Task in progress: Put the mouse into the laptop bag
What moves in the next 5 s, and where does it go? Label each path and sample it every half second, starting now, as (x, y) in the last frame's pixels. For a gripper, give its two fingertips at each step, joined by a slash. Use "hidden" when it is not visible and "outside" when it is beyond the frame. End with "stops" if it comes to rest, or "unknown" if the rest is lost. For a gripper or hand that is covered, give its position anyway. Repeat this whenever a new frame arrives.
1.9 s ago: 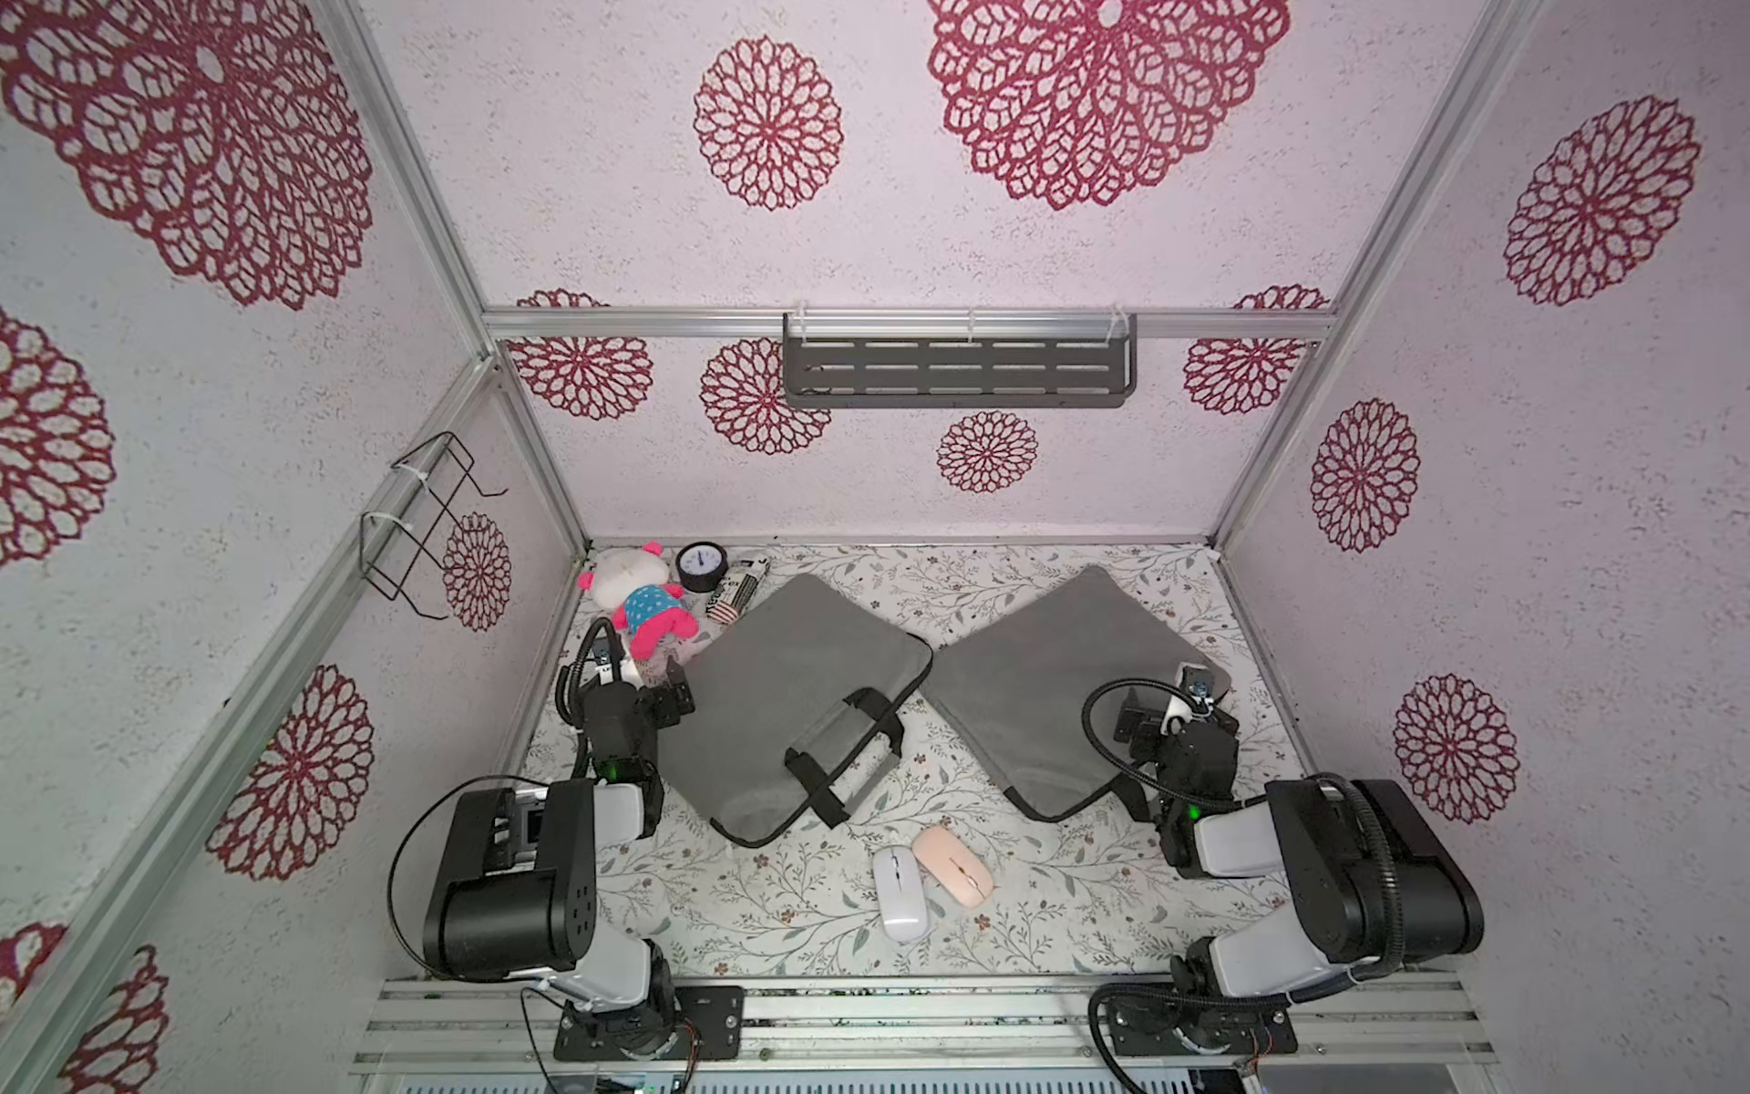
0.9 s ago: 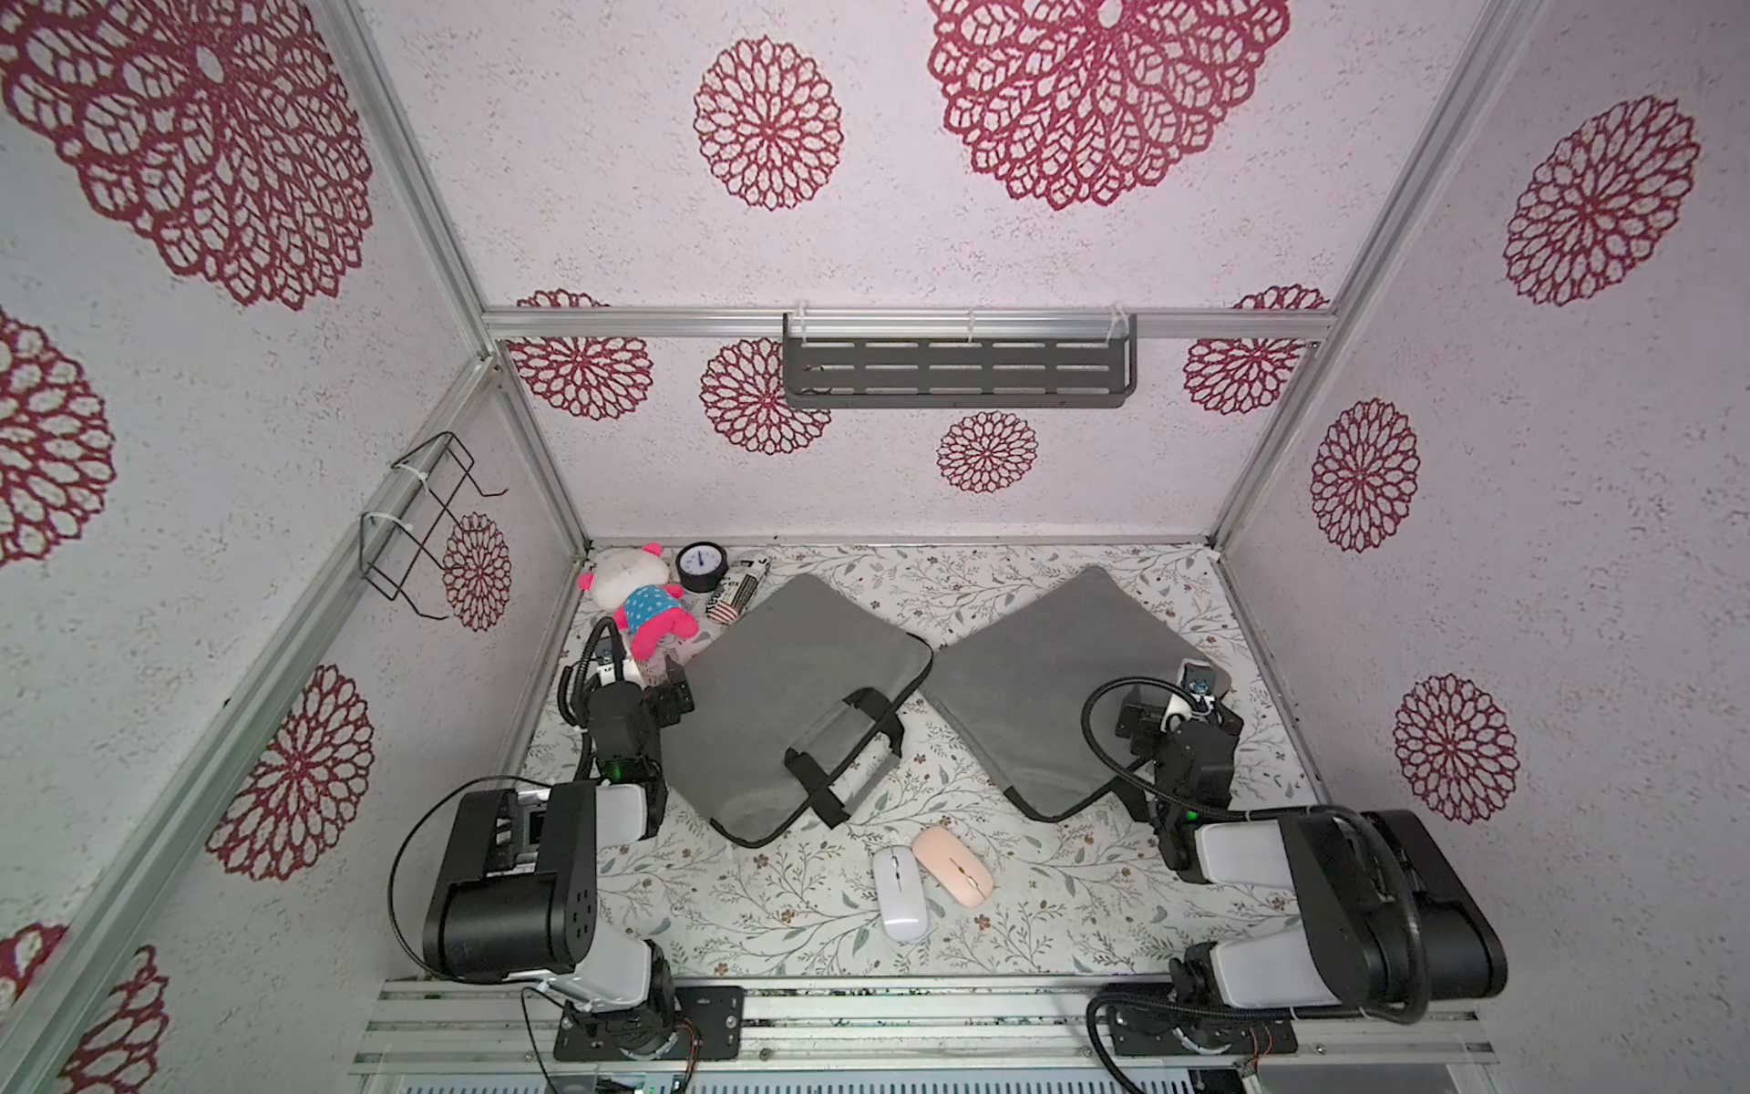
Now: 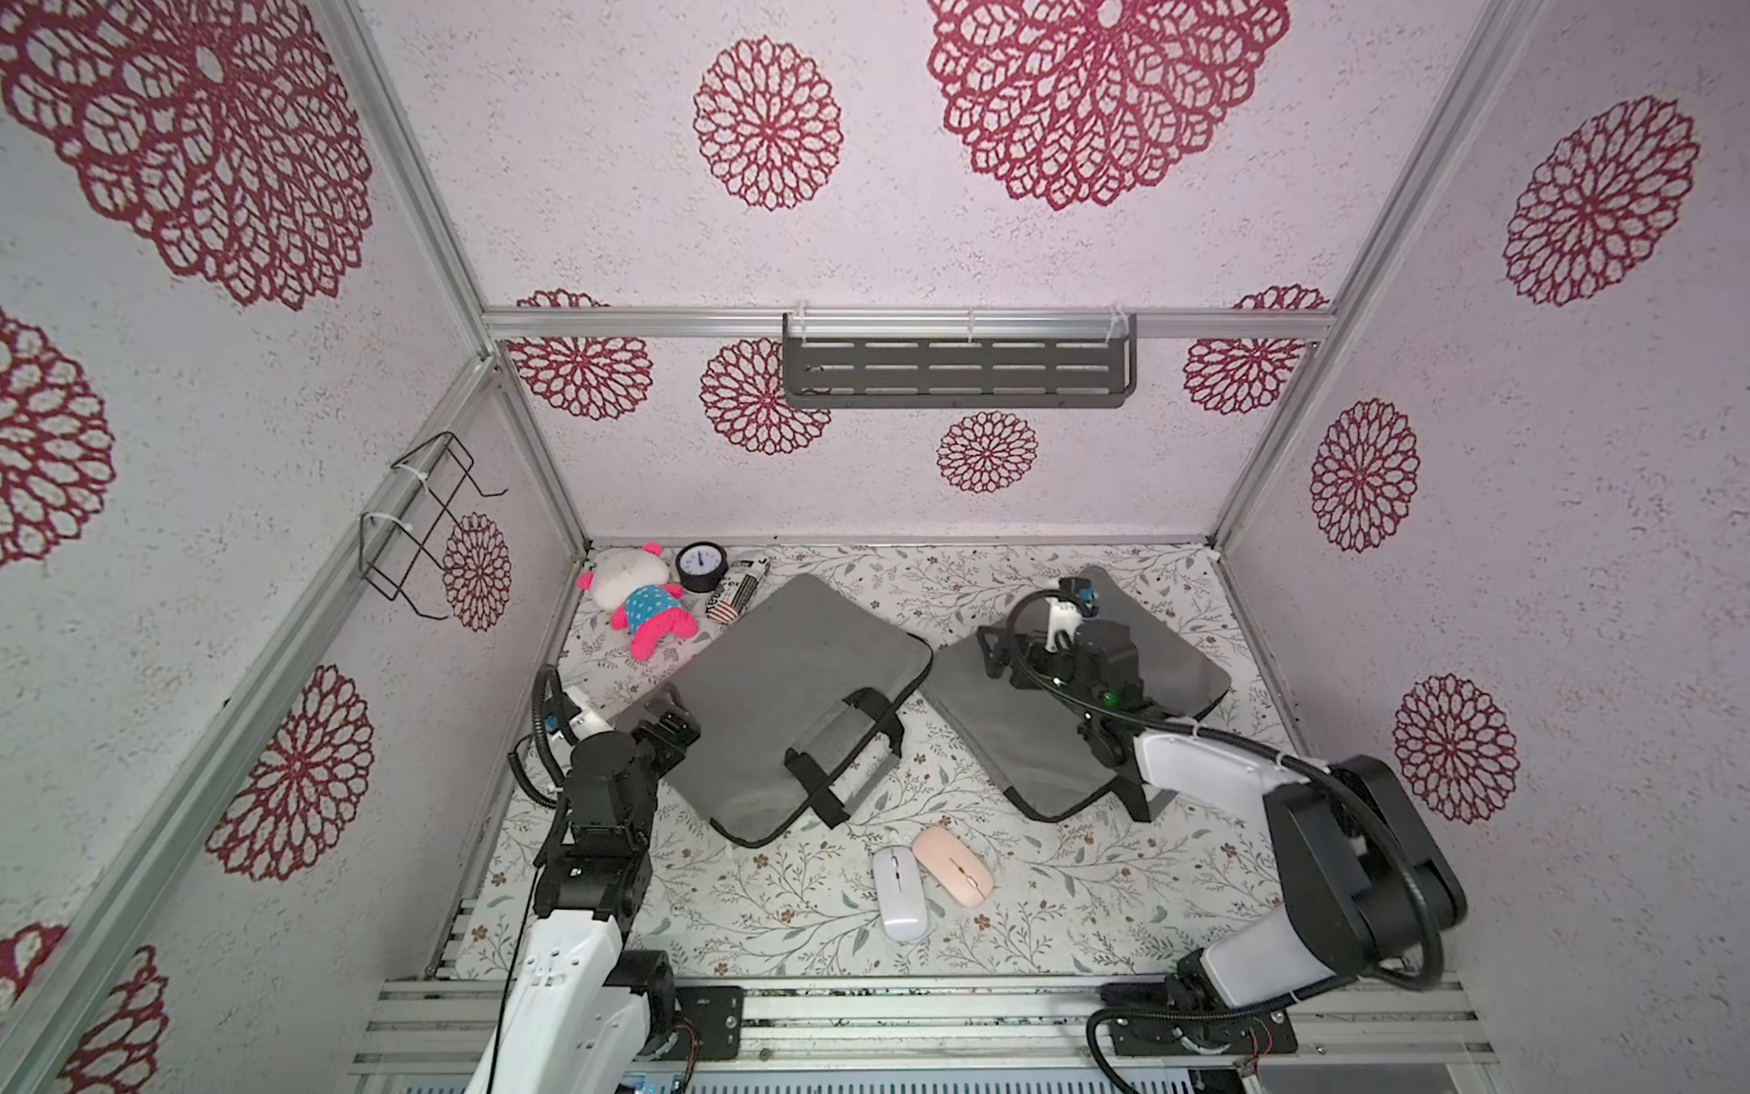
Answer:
grey laptop bag with black handles: (779, 706) (779, 706) (777, 708) (779, 716) (756, 719) (746, 724) (741, 728) (741, 728) (743, 726) (756, 712) (772, 696)
robot's left gripper: (626, 733)/(675, 688) (650, 807)/(677, 743) (669, 806)/(698, 744) (662, 763)/(698, 707) (617, 690)/(657, 634) (652, 811)/(684, 745) (665, 831)/(701, 767) (664, 827)/(700, 764) (674, 822)/(709, 759) (758, 807)/(799, 753) (807, 770)/(826, 747)
robot's right gripper: (980, 632)/(1032, 636) (891, 621)/(939, 619) (900, 644)/(908, 643) (912, 697)/(919, 697) (870, 748)/(893, 744) (836, 790)/(868, 771) (882, 826)/(908, 792) (876, 798)/(894, 775) (875, 793)/(876, 791) (895, 771)/(896, 770) (910, 759)/(911, 758)

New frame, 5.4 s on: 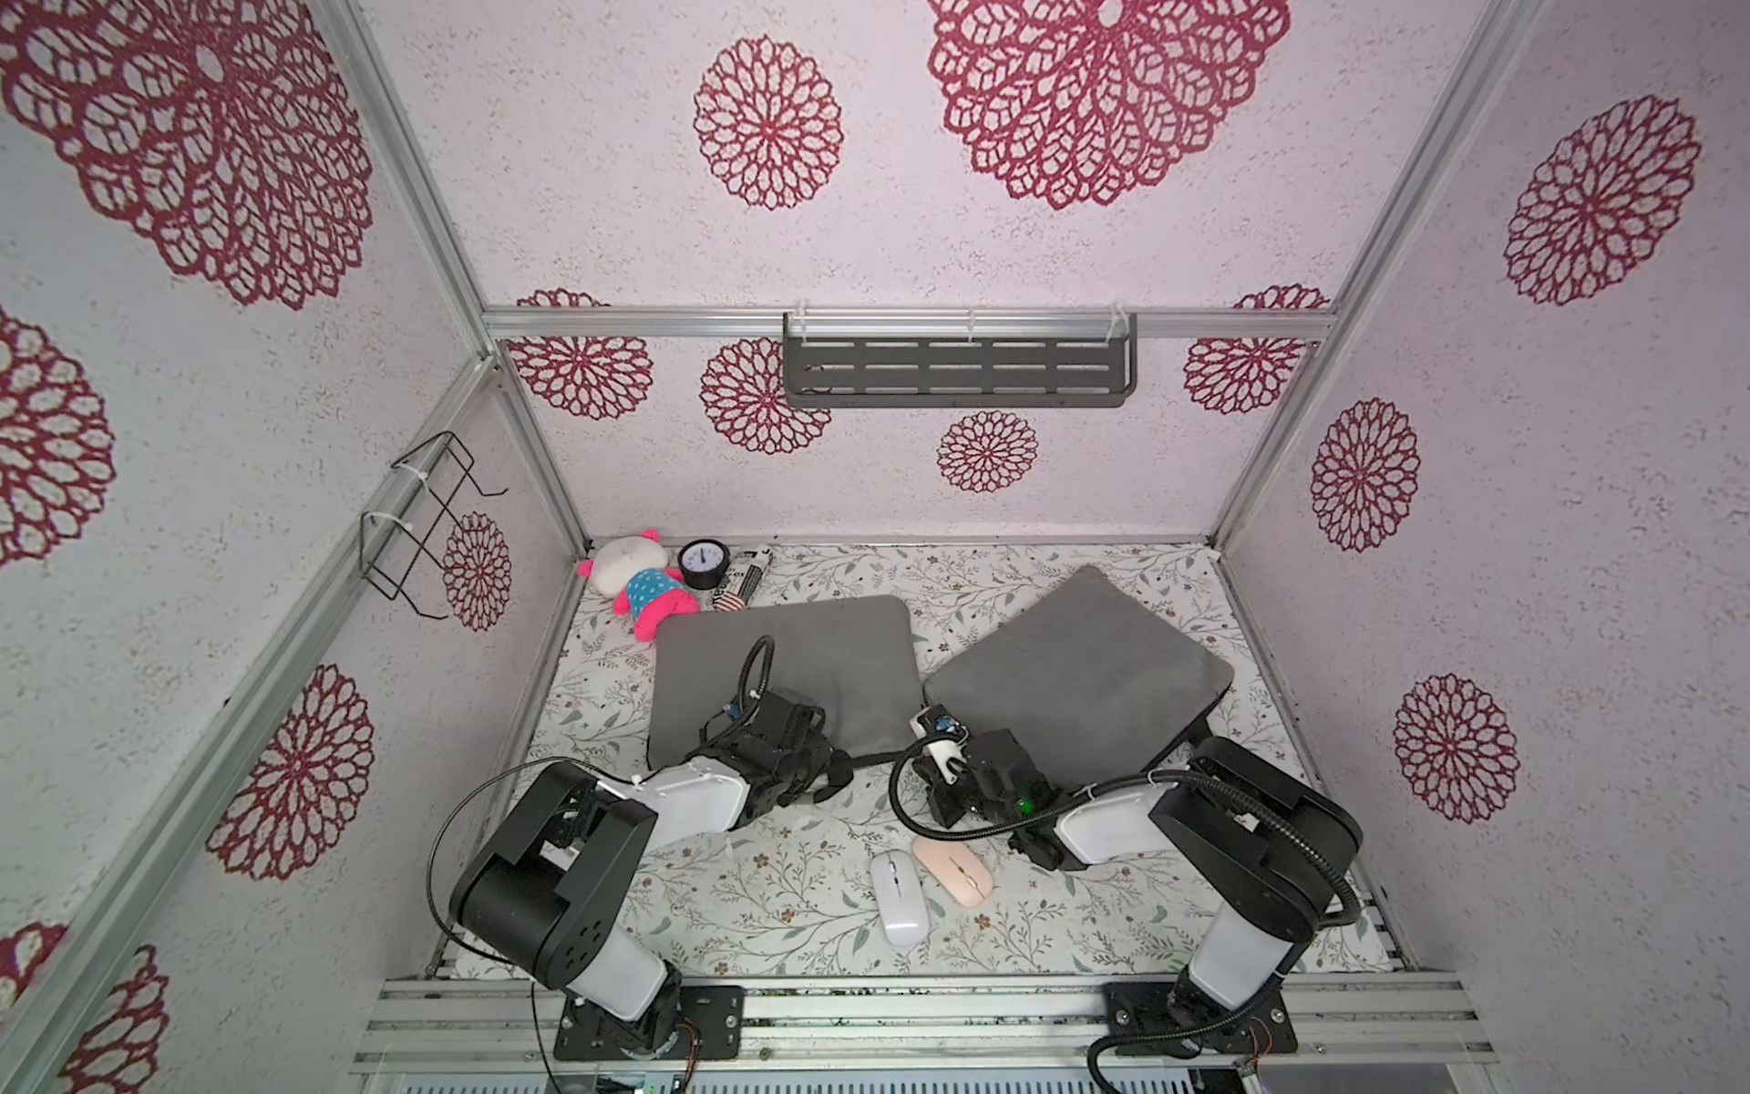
grey laptop bag with black handles: (785, 684) (786, 685) (793, 681) (807, 680) (813, 677) (817, 674) (823, 673) (831, 673) (834, 678) (839, 673) (845, 669)
robot's left gripper: (816, 756)/(821, 750) (826, 731)/(828, 729) (769, 738)/(808, 688) (668, 787)/(706, 729) (705, 778)/(736, 727) (736, 737)/(738, 733) (737, 737)/(740, 733) (745, 740)/(748, 736) (769, 770)/(789, 746) (742, 770)/(779, 719) (764, 767)/(777, 749)
robot's right gripper: (913, 768)/(915, 767) (902, 790)/(903, 789) (930, 746)/(931, 746) (976, 686)/(978, 686) (977, 685)/(979, 685) (976, 688)/(977, 688) (942, 728)/(944, 728) (880, 757)/(882, 756) (894, 749)/(895, 749) (922, 730)/(924, 730) (922, 731)/(924, 731)

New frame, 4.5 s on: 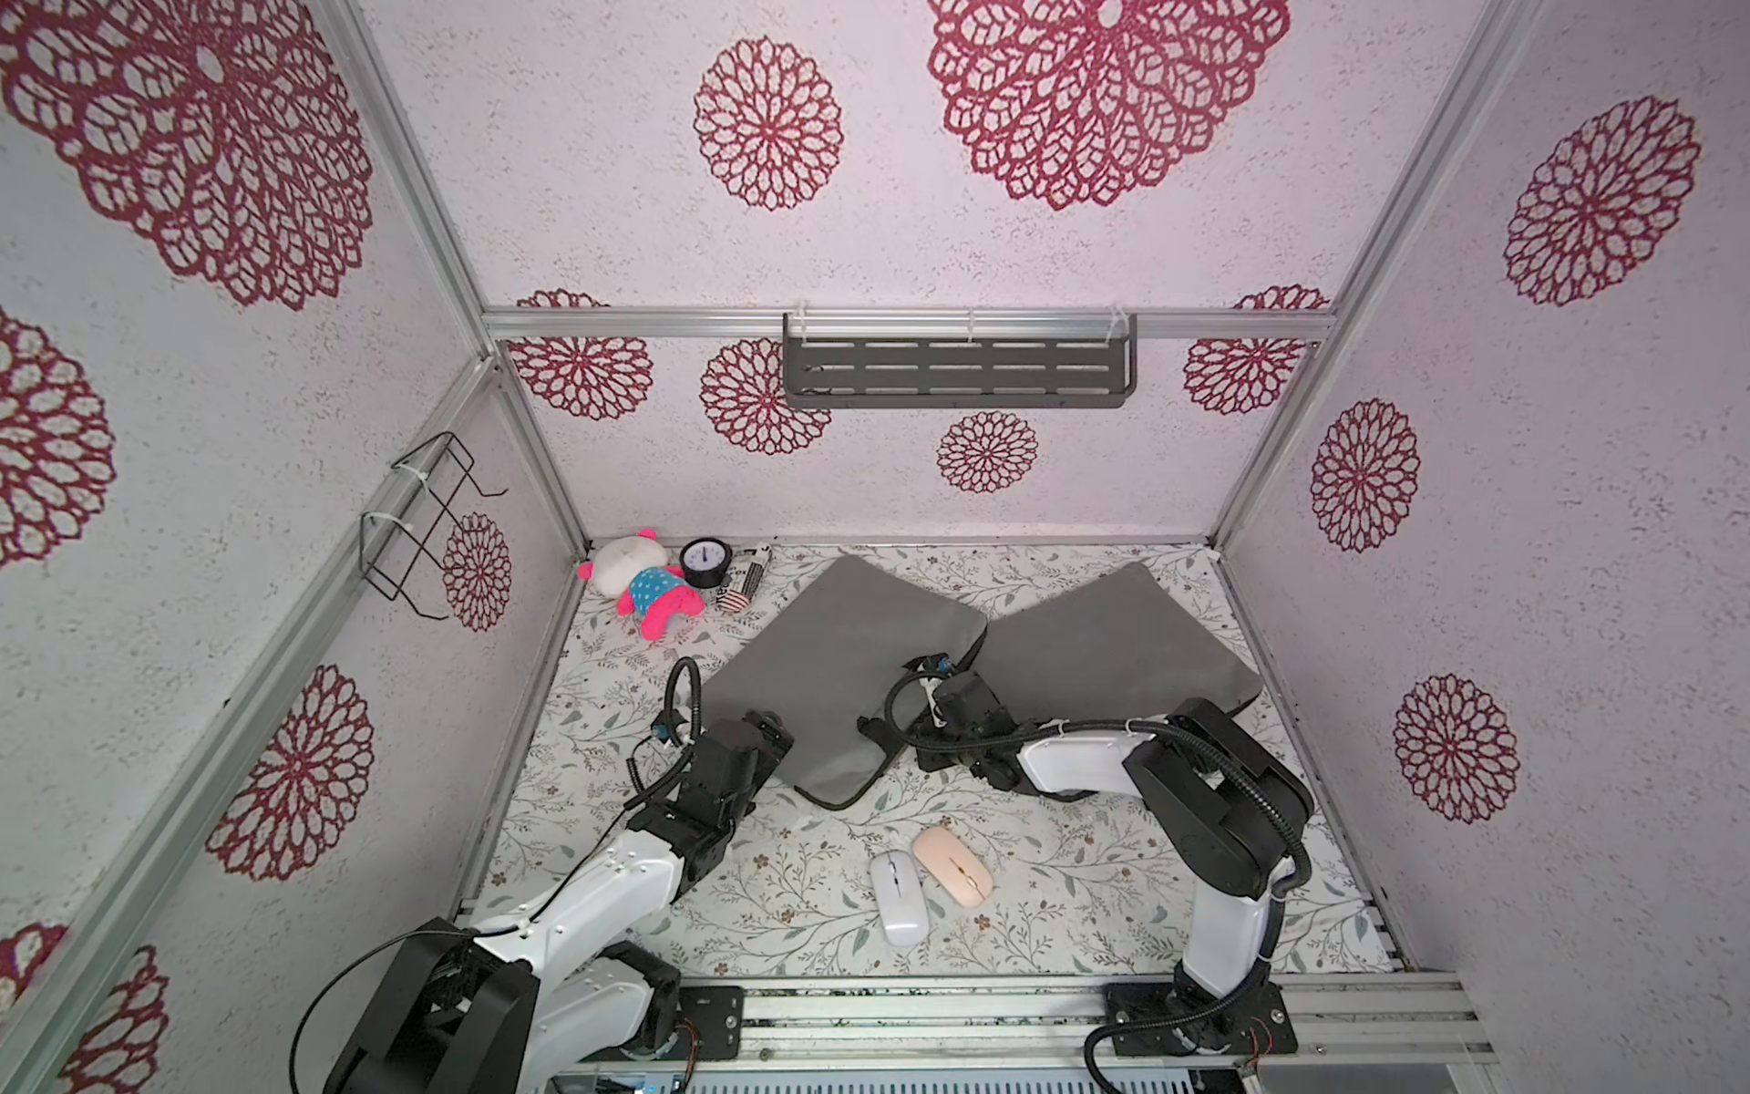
grey laptop bag with black handles: (839, 673) (846, 669) (851, 666) (853, 665) (857, 658) (869, 650) (875, 645) (871, 649) (857, 660) (847, 674) (845, 678)
robot's left gripper: (740, 771)/(777, 719) (769, 760)/(777, 748) (777, 744)/(780, 740) (780, 738)/(783, 734) (765, 767)/(799, 716) (754, 770)/(788, 718) (785, 728)/(790, 721) (784, 729)/(787, 726) (771, 744)/(773, 741) (731, 780)/(759, 740) (670, 769)/(710, 710)
robot's right gripper: (922, 730)/(924, 730) (922, 731)/(924, 731) (889, 762)/(891, 762) (837, 804)/(838, 803) (866, 793)/(867, 792) (954, 758)/(956, 757) (957, 757)/(959, 757) (921, 775)/(922, 775) (888, 783)/(889, 782) (833, 826)/(858, 811) (877, 816)/(938, 787)

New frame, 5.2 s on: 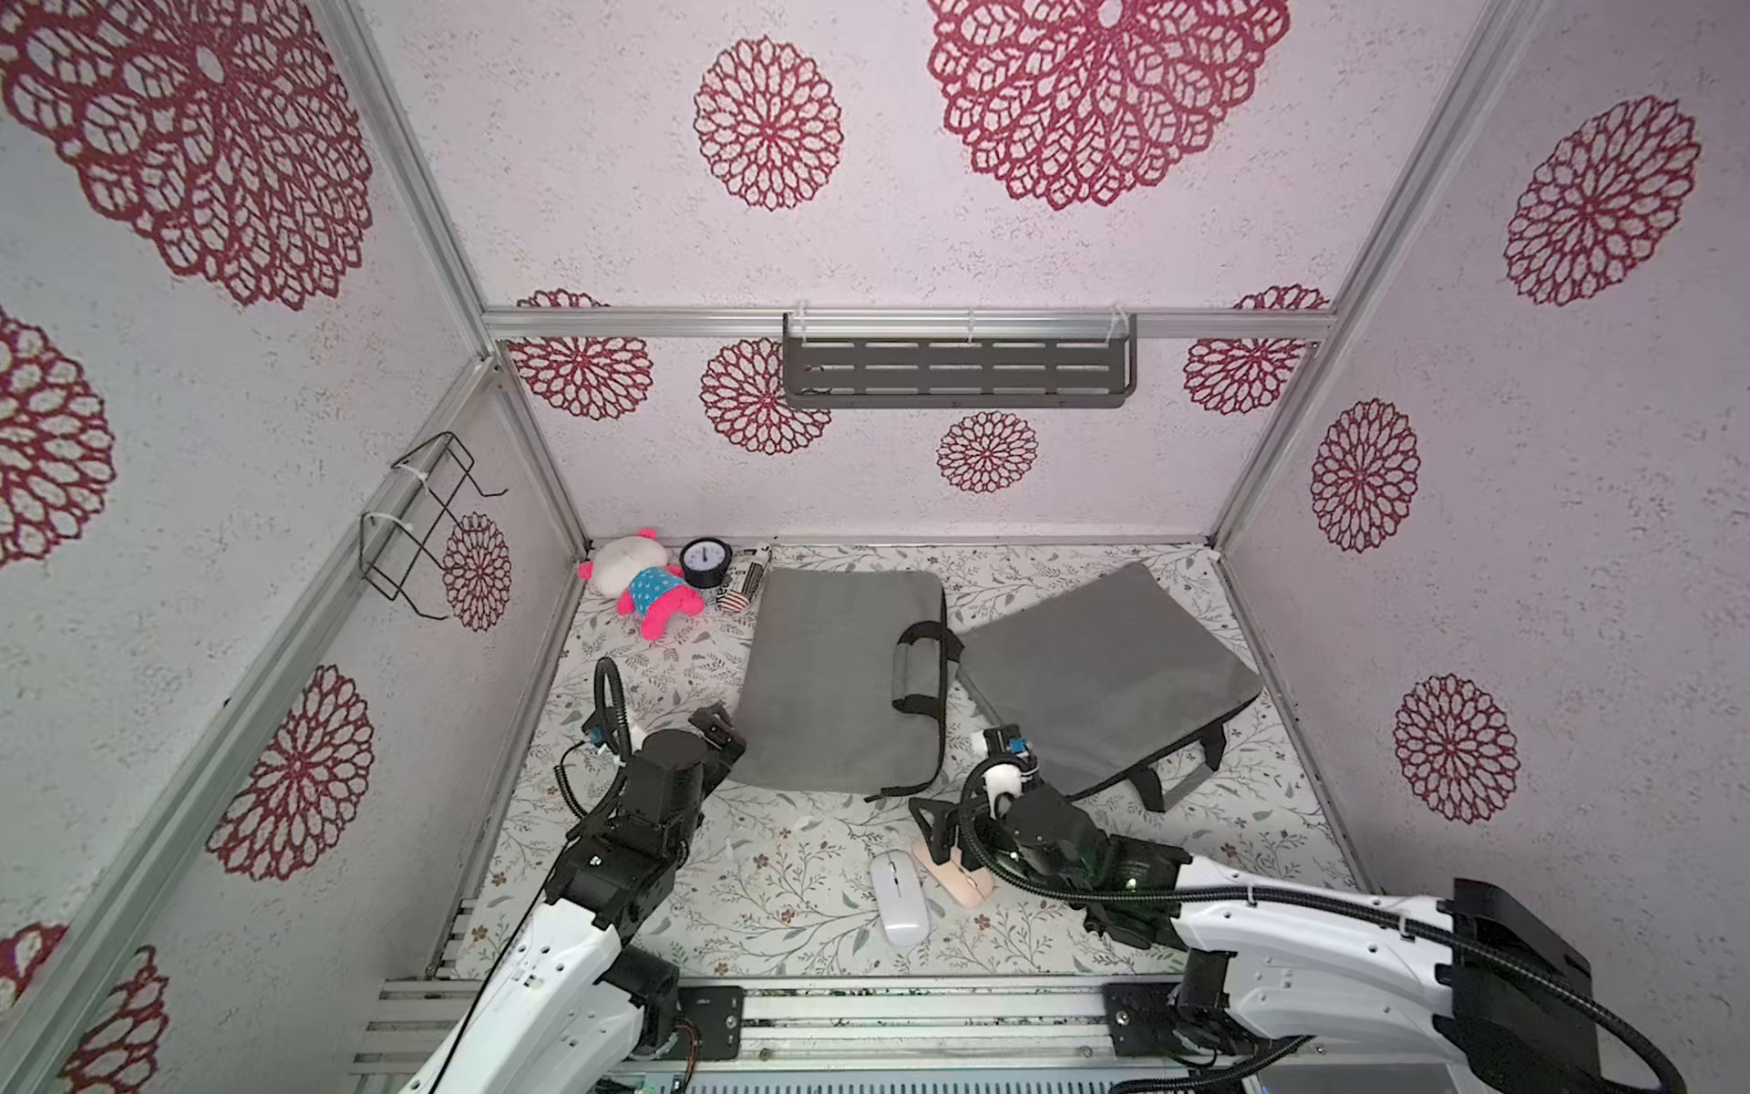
pink computer mouse: (951, 864) (951, 864) (938, 853) (950, 857) (965, 844) (1004, 812) (1004, 807) (1001, 807) (1004, 806) (1007, 795) (1013, 750)
robot's left gripper: (677, 764)/(723, 712) (709, 755)/(764, 713) (726, 745)/(780, 706) (735, 739)/(789, 700) (789, 685)/(846, 657) (859, 664)/(908, 654) (862, 686)/(908, 682) (858, 692)/(914, 682) (885, 681)/(904, 679) (901, 653)/(904, 653) (905, 616)/(908, 616)
robot's right gripper: (910, 805)/(969, 784) (926, 885)/(983, 855) (908, 873)/(959, 848) (935, 890)/(982, 865) (959, 865)/(997, 852) (982, 836)/(1021, 830) (980, 831)/(1018, 826) (977, 831)/(1015, 827) (976, 832)/(1014, 827) (986, 826)/(1022, 826) (989, 773)/(1022, 784)

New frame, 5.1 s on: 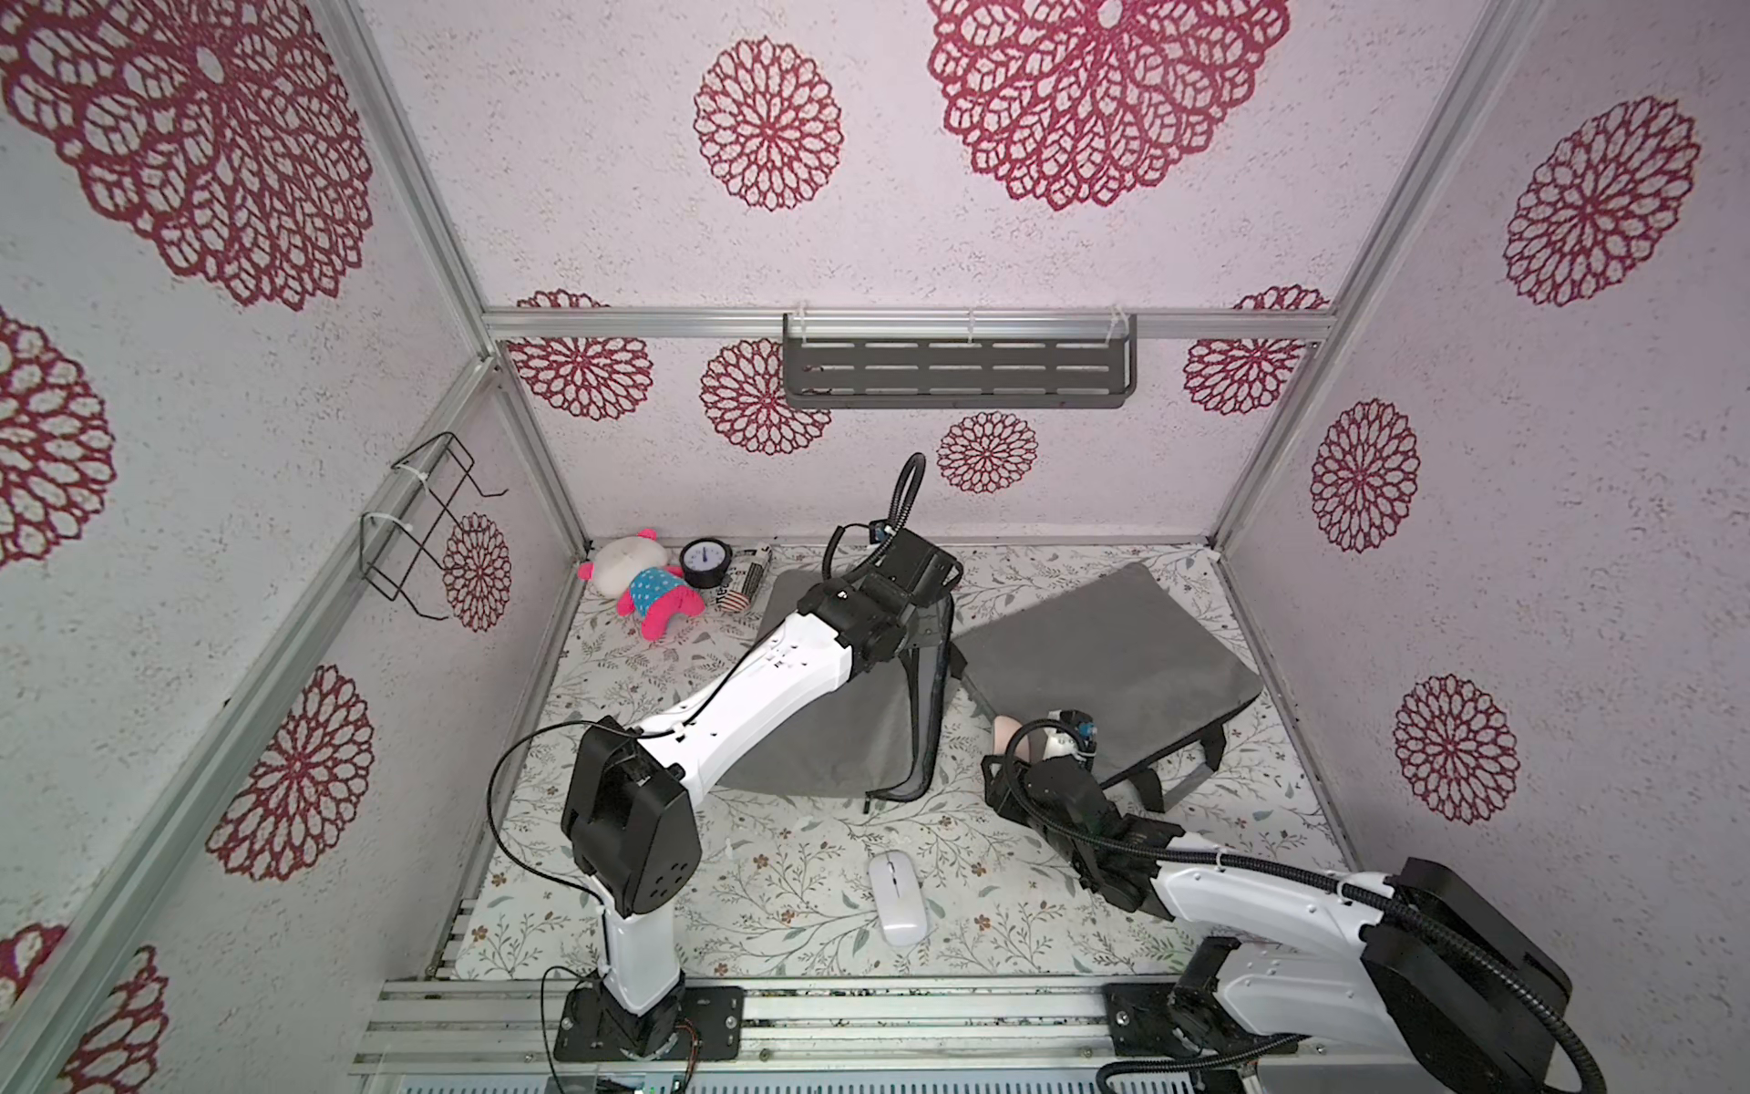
pink computer mouse: (1014, 741) (995, 703) (966, 655) (952, 648) (943, 652) (934, 656) hidden hidden hidden hidden hidden
robot's left gripper: (905, 616)/(908, 616) (903, 608)/(906, 608) (903, 609)/(906, 609) (905, 614)/(908, 614) (906, 619)/(908, 619) (900, 619)/(903, 618) (833, 665)/(900, 648) (754, 791)/(809, 747) (745, 809)/(790, 758) stops
robot's right gripper: (987, 761)/(1019, 774) (976, 719)/(1007, 735) (950, 672)/(977, 688) (915, 618)/(941, 635) (909, 618)/(940, 638) (926, 639)/(956, 657) (976, 688)/(1014, 704) (900, 725)/(939, 729) (911, 702)/(915, 702) (908, 673)/(914, 673) (901, 712)/(944, 709)

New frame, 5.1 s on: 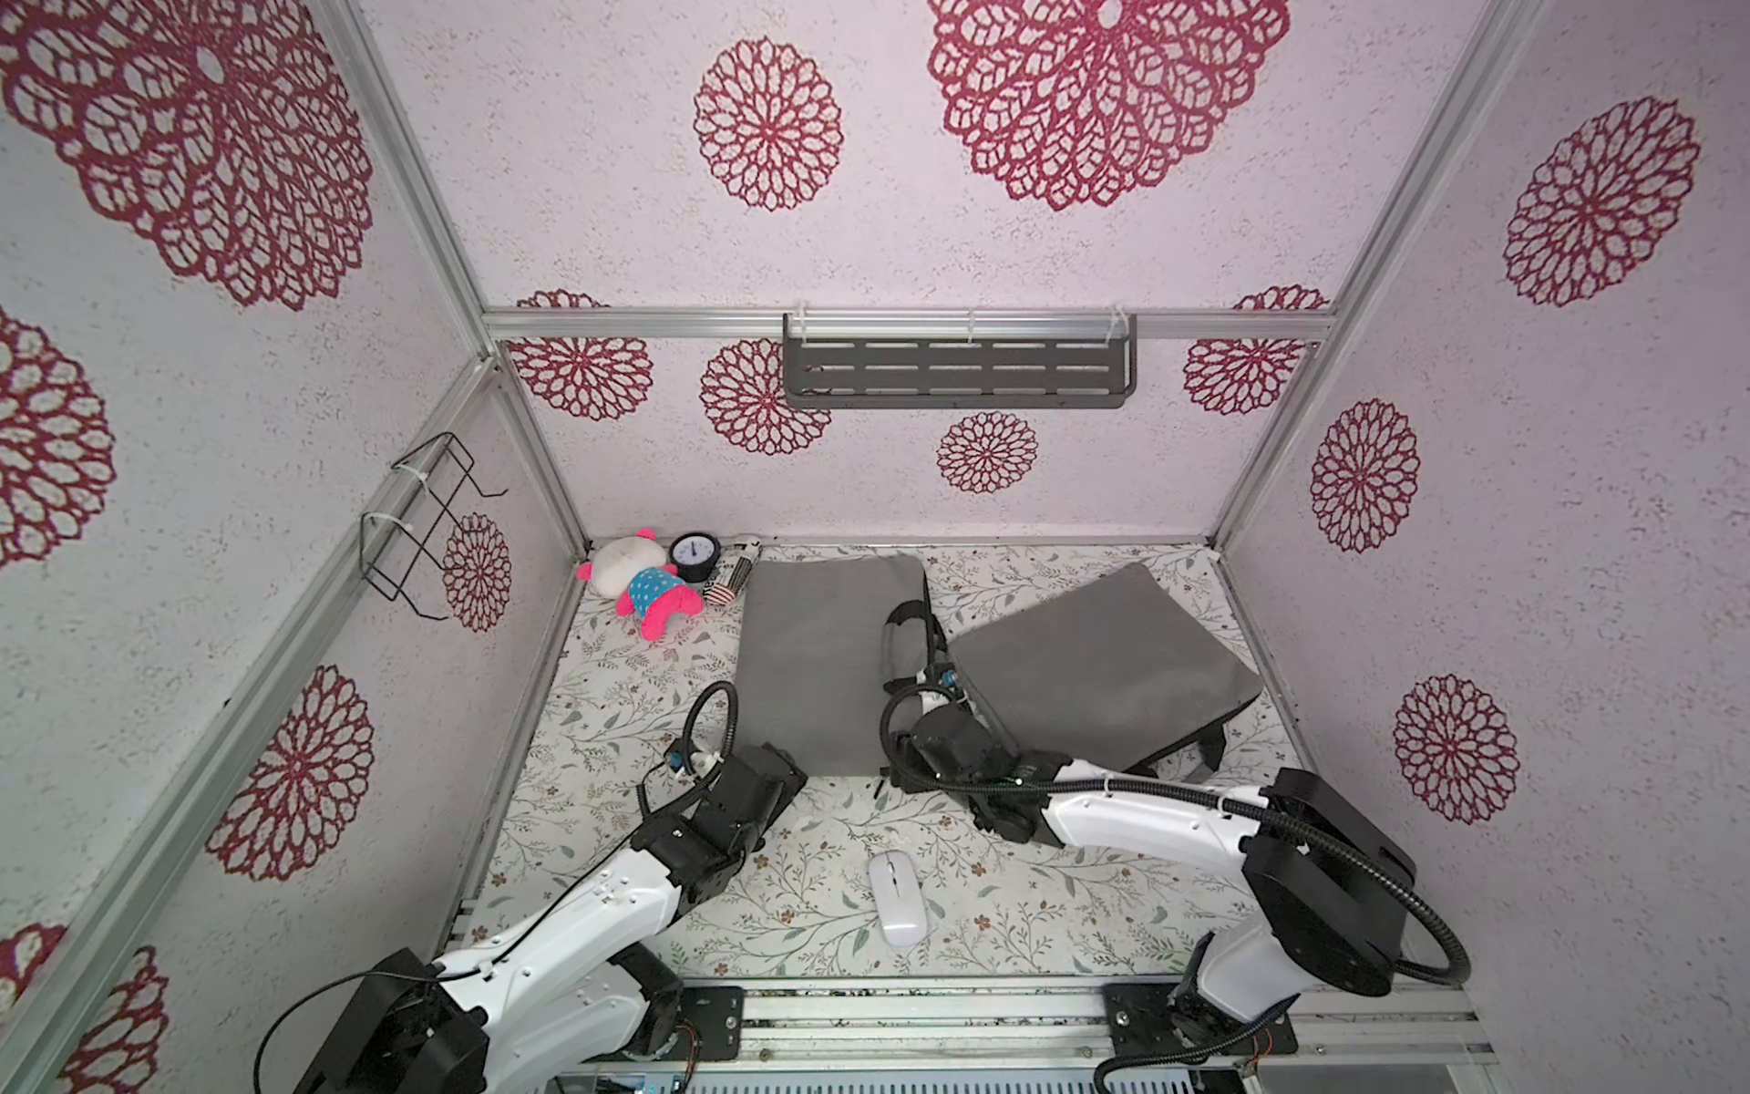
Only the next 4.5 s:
grey laptop bag with black handles: (834, 665) (834, 665) (834, 666) (834, 670) (831, 674) (810, 682) (785, 688) (769, 691) stops
robot's left gripper: (746, 812)/(788, 759) (740, 828)/(784, 774) (746, 826)/(788, 773) (792, 797)/(832, 746) (800, 770)/(803, 766) (768, 778)/(772, 772) (727, 815)/(754, 766) (760, 830)/(782, 782) (771, 812)/(774, 806) (759, 810)/(762, 804)
robot's right gripper: (888, 738)/(932, 734) (865, 786)/(903, 782) (879, 775)/(881, 775) (868, 794)/(871, 794) (852, 805)/(854, 804) (878, 801)/(880, 800) (847, 794)/(849, 793) (799, 821)/(800, 819) (802, 830)/(803, 829) (844, 773)/(845, 772)

